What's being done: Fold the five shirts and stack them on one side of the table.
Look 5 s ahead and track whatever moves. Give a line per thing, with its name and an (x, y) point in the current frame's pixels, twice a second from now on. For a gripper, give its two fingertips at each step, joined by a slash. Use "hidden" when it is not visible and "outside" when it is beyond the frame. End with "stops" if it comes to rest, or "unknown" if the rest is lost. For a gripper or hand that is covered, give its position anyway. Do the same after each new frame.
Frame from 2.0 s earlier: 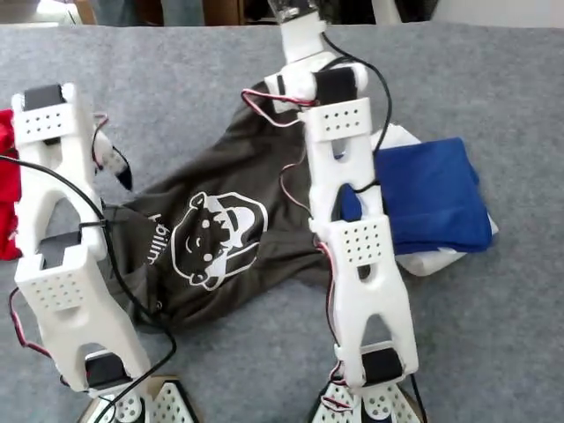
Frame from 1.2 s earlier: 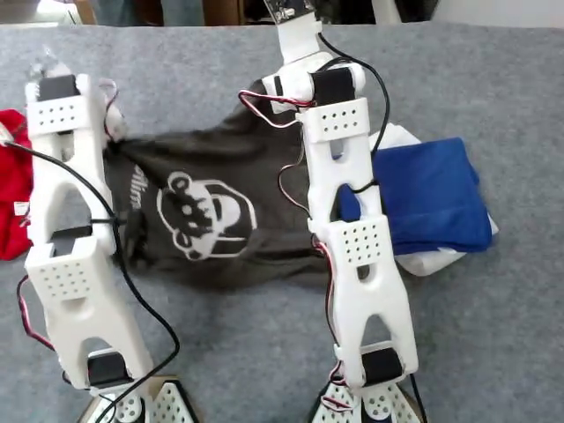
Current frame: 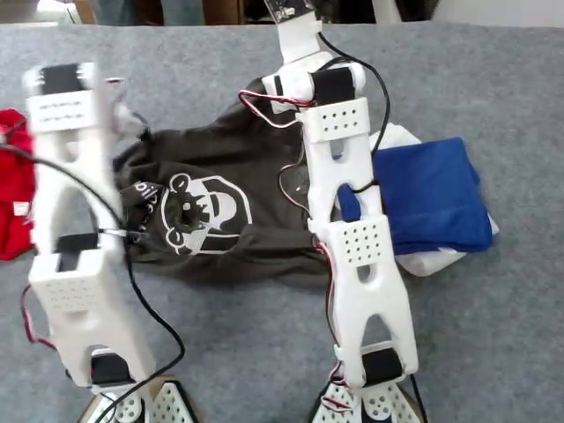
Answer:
dark grey printed T-shirt: (232, 200) (233, 200) (234, 201) (235, 201) (235, 208) (235, 220) (232, 219) stops
left gripper: (116, 167)/(151, 143) (144, 230)/(157, 225) (147, 240)/(157, 238) (147, 242)/(156, 241) (144, 264)/(153, 263) (133, 294)/(145, 292) (99, 236)/(120, 230) (96, 200)/(116, 190) (120, 197)/(142, 187) (133, 197)/(148, 192) (118, 182)/(131, 175)
right gripper: (285, 105)/(293, 103) (289, 103)/(297, 102) (290, 103)/(299, 101) (291, 102)/(300, 101) (292, 102)/(300, 100) (292, 102)/(300, 100) (294, 104)/(303, 102) (298, 107)/(307, 105) stops

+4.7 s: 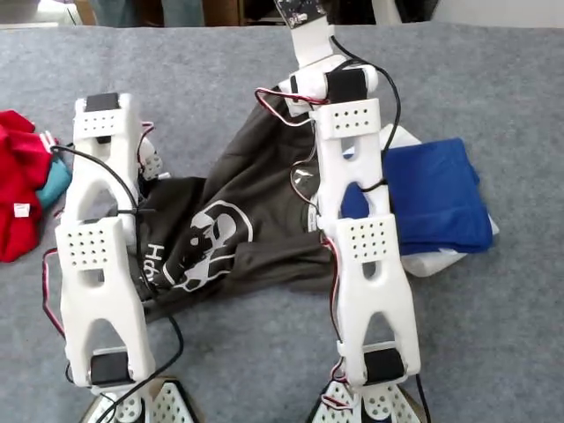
dark grey printed T-shirt: (232, 219) (229, 216) (227, 213) (229, 213) (234, 214) (231, 217) (225, 219) (225, 220) (225, 222) (225, 226) (227, 231)
left gripper: (138, 196)/(147, 192) (108, 175)/(124, 166) (86, 158)/(107, 145) (105, 167)/(122, 157) (135, 207)/(143, 203) (98, 212)/(110, 206) (59, 223)/(77, 216) (91, 256)/(107, 251) (100, 278)/(111, 275) (92, 283)/(106, 279) (73, 271)/(91, 265)
right gripper: (299, 107)/(308, 105) (299, 107)/(308, 105) (299, 107)/(308, 105) (302, 105)/(311, 104) (316, 101)/(325, 100) (317, 104)/(332, 103) (302, 146)/(326, 142) (283, 217)/(305, 208) (294, 251)/(314, 239) (304, 276)/(317, 267) (304, 274)/(315, 268)

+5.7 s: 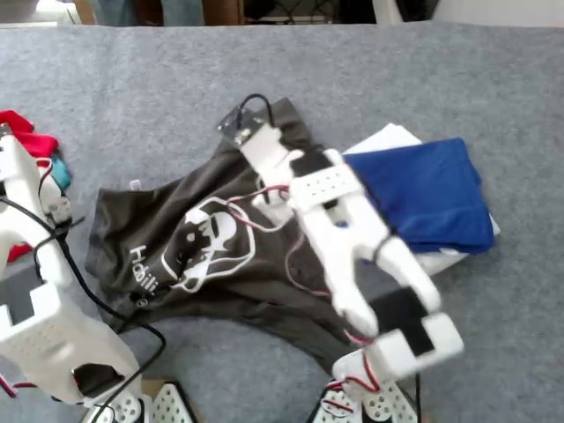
dark grey printed T-shirt: (234, 241) (234, 241) (234, 241) (234, 241) (234, 241) (232, 236) (230, 232) (229, 229) (230, 230) (231, 232) (235, 237)
left gripper: (46, 241)/(66, 235) (57, 211)/(87, 196) (78, 189)/(113, 168) (101, 200)/(127, 187) (109, 197)/(119, 192) (102, 171)/(111, 166) (94, 145)/(103, 141) (93, 139)/(101, 136) (102, 165)/(110, 162) (109, 194)/(117, 190) (107, 234)/(116, 231)
right gripper: (287, 226)/(308, 213) (294, 189)/(313, 178) (307, 148)/(326, 140) (307, 148)/(326, 140) (307, 148)/(326, 140) (303, 151)/(323, 143) (300, 155)/(319, 146) (297, 158)/(314, 150) (295, 162)/(307, 156) (293, 164)/(302, 159) (296, 153)/(305, 149)

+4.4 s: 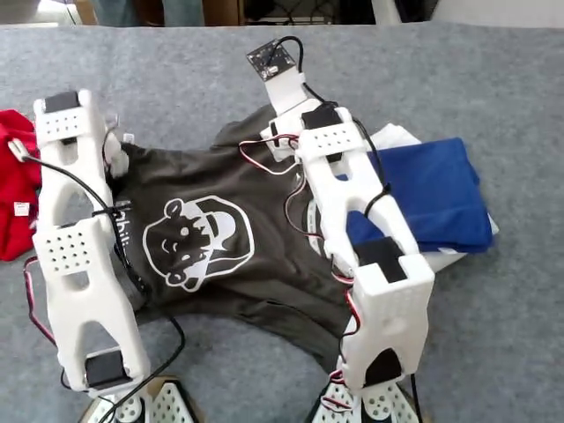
dark grey printed T-shirt: (230, 231) (234, 236) (238, 241) (236, 246) (235, 252) (234, 256) stops
left gripper: (109, 186)/(117, 182) (108, 226)/(116, 223) (106, 266)/(115, 263) (90, 264)/(102, 258) (74, 262)/(89, 253) (61, 260)/(82, 243) (50, 256)/(71, 235) stops
right gripper: (293, 166)/(301, 161) (295, 155)/(304, 151) (298, 145)/(307, 141) (292, 174)/(302, 170) (286, 204)/(297, 200) (277, 219)/(295, 212) (284, 170)/(307, 164) (281, 174)/(302, 168) (246, 194)/(267, 186) (243, 183)/(260, 175) (255, 170)/(273, 162)

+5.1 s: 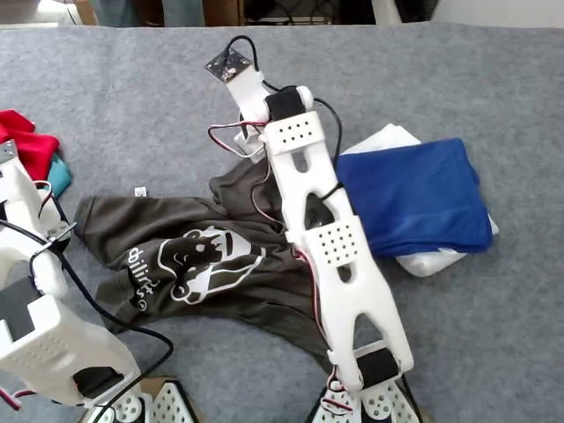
dark grey printed T-shirt: (234, 256) (234, 256) (234, 256) (234, 256) (234, 256) (235, 243) (238, 226) (252, 222) (254, 233) stops
left gripper: (47, 256)/(68, 234) (47, 256)/(68, 234) (47, 256)/(68, 234) (47, 256)/(68, 234) (47, 256)/(68, 234) (47, 255)/(68, 233) (47, 253)/(68, 231) (52, 185)/(78, 163) (118, 149)/(144, 131) (158, 136)/(183, 117) (169, 138)/(193, 120)
right gripper: (257, 167)/(276, 160) (256, 181)/(275, 173) (250, 182)/(268, 174) (249, 177)/(267, 169) (248, 182)/(258, 177) (259, 138)/(268, 134) (272, 83)/(283, 79) (307, 62)/(319, 59) (327, 133)/(345, 131) (325, 157)/(341, 155) (325, 157)/(337, 155)

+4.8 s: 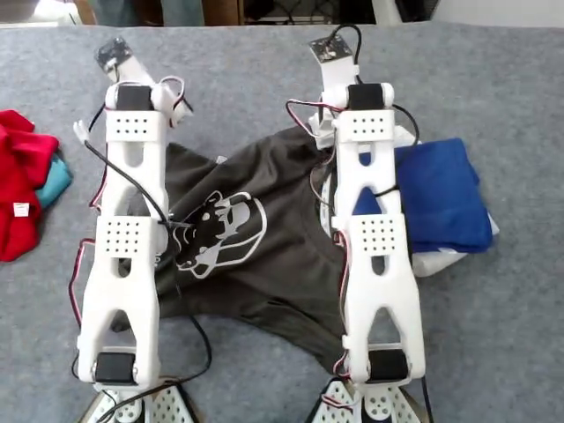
dark grey printed T-shirt: (254, 236) (254, 236) (254, 236) (253, 235) (252, 234) (220, 179) (233, 149) (278, 201) (300, 226) (286, 193) (297, 225)
left gripper: (167, 135)/(192, 114) (173, 144)/(195, 130) (175, 148)/(192, 139) (168, 144)/(181, 138) (162, 141)/(169, 137) (36, 74)/(45, 70) outside outside outside outside outside
right gripper: (325, 157)/(337, 155) (326, 157)/(336, 155) (326, 156)/(334, 154) (325, 154)/(333, 153) (323, 152)/(332, 151) (353, 29)/(366, 27) outside outside (548, 66)/(562, 69) outside (498, 4)/(520, 2)

